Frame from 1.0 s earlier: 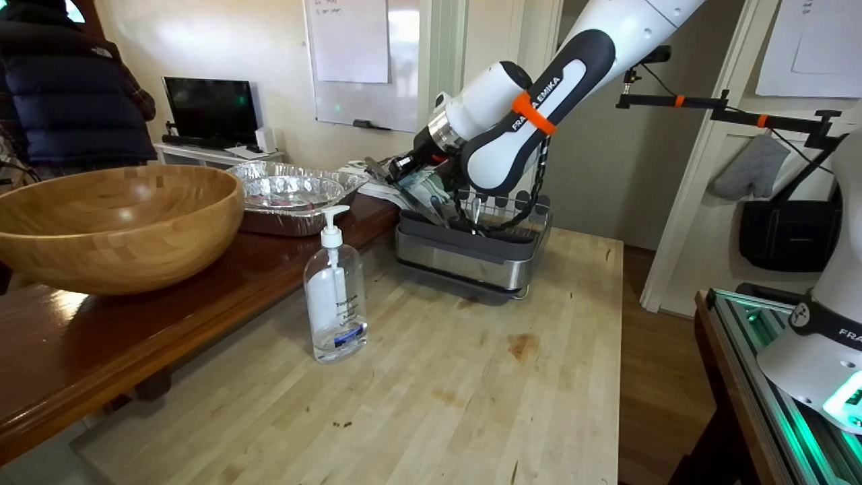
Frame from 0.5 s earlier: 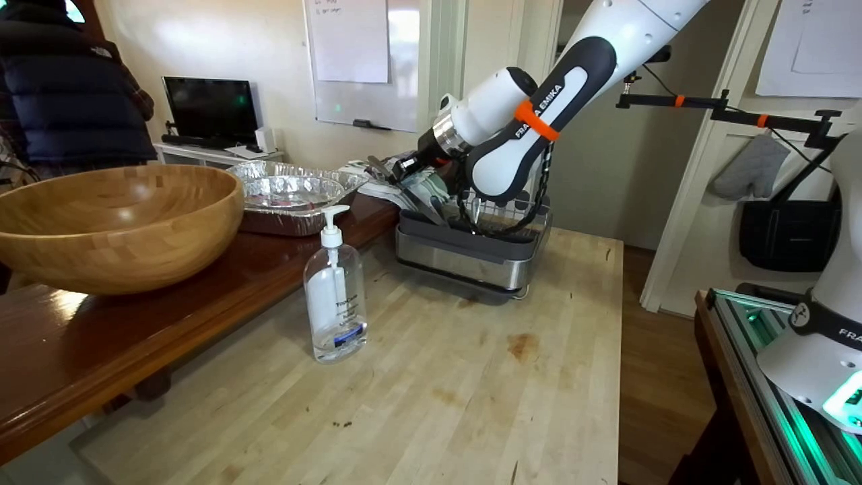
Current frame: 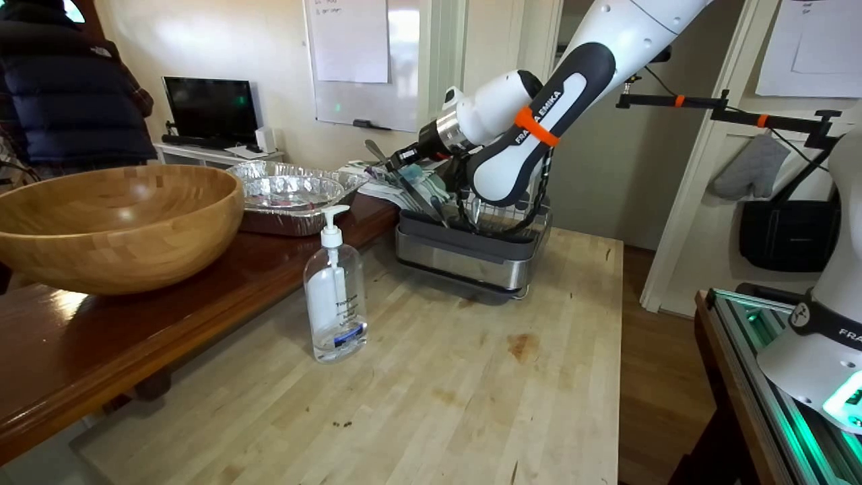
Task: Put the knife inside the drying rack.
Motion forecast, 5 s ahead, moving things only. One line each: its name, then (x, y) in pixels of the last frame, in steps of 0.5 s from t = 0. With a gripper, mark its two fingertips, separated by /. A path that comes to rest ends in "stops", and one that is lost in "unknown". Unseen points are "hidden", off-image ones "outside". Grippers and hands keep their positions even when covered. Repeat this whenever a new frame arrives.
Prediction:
silver knife: (396, 178) (393, 180) (391, 184) (389, 188) (390, 189) (391, 192) (394, 196) (395, 199) stops
gripper: (393, 167)/(388, 168) (389, 171)/(384, 172) (387, 173)/(382, 175) (385, 181)/(381, 183) (388, 181)/(383, 184) (389, 183)/(384, 185) (391, 191)/(386, 194) (395, 198)/(391, 200) (405, 205)/(397, 210) (413, 199)/(392, 211) (413, 184)/(388, 196)

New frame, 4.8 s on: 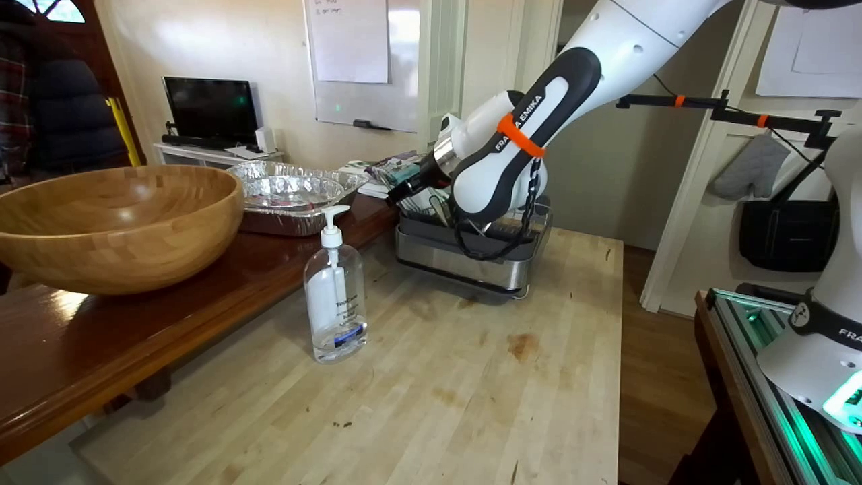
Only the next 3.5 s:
gripper: (413, 190)/(389, 203) (415, 175)/(389, 186) (428, 170)/(401, 178) (445, 175)/(419, 180) (460, 180)/(436, 185) (476, 179)/(454, 186) (482, 176)/(462, 178) (481, 177)/(462, 179)

